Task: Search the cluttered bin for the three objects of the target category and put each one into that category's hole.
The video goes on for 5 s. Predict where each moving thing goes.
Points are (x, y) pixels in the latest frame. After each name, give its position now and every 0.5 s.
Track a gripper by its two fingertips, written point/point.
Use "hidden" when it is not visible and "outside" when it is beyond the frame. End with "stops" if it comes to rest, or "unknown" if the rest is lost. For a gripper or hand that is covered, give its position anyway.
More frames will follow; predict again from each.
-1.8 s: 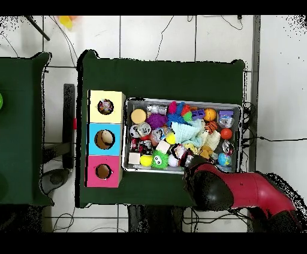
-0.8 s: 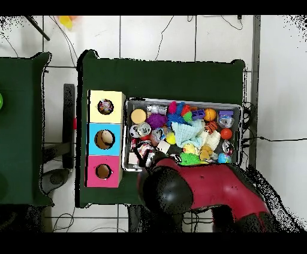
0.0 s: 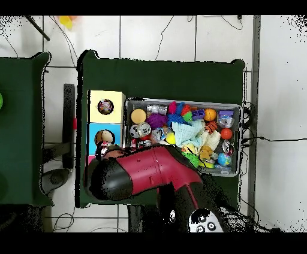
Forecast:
crumpled red and white wrapper: (103, 149) (101, 143) (100, 138) (100, 133) (96, 126) (94, 116) (97, 107) (102, 106) (98, 106) (89, 99) (82, 92)
gripper: (119, 146)/(119, 146) (114, 140)/(114, 140) (114, 135)/(114, 135) (115, 132)/(115, 132) (111, 126)/(111, 126) (103, 113)/(103, 113) (108, 104)/(108, 104) (114, 104)/(114, 104) (114, 106)/(114, 106) (98, 100)/(98, 100) (94, 92)/(94, 92)

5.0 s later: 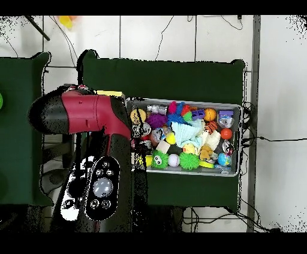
crumpled red and white wrapper: (82, 92) (84, 90) (86, 89) (94, 87) (100, 88) (102, 99) (102, 102) (99, 102) (95, 102) (90, 99) (89, 97)
gripper: (94, 93)/(94, 93) (97, 90)/(97, 90) (100, 90)/(100, 90) (108, 88)/(108, 88) (114, 90)/(114, 90) (117, 102)/(117, 102) (115, 104)/(115, 104) (111, 105)/(111, 105) (107, 105)/(107, 105) (101, 100)/(101, 100) (101, 97)/(101, 97)

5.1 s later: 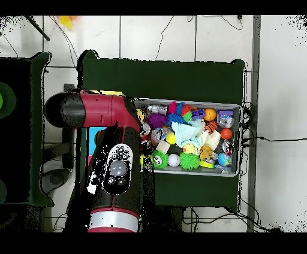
crumpled red and white wrapper: (89, 96) (91, 95) (94, 95) (101, 94) (107, 95) (102, 100) hidden hidden hidden hidden hidden
gripper: (101, 97)/(101, 97) (105, 96)/(105, 96) (107, 95)/(107, 95) (116, 96)/(116, 96) (120, 98)/(120, 98) (112, 102)/(112, 102) (111, 104)/(111, 104) (109, 105)/(109, 105) stops

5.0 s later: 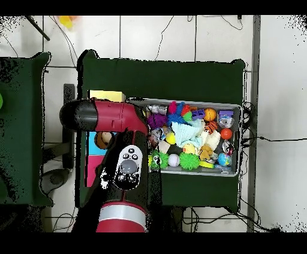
gripper: (109, 106)/(109, 106) (110, 106)/(110, 106) (110, 106)/(110, 106) (110, 107)/(110, 107) (107, 105)/(116, 109) (106, 104)/(115, 109) (104, 101)/(114, 106) (104, 101)/(113, 105) (103, 101)/(113, 105) (107, 103)/(107, 103) (106, 101)/(106, 101)

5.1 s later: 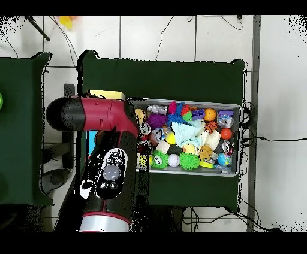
gripper: (106, 101)/(106, 101) (110, 101)/(110, 101) (113, 101)/(113, 101) (106, 102)/(106, 102) (104, 102)/(104, 102) (112, 99)/(112, 99) (113, 98)/(113, 98) (112, 98)/(112, 98) (110, 94)/(110, 94) (108, 90)/(108, 90) (107, 88)/(107, 88)

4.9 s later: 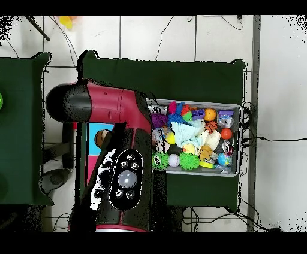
gripper: (107, 88)/(107, 88) (108, 90)/(108, 90) (109, 91)/(109, 91) (110, 88)/(110, 88) (112, 91)/(112, 91) (114, 96)/(114, 96) (114, 101)/(114, 101) (112, 106)/(112, 106) (112, 102)/(112, 102) (109, 103)/(109, 103) (108, 105)/(108, 105)

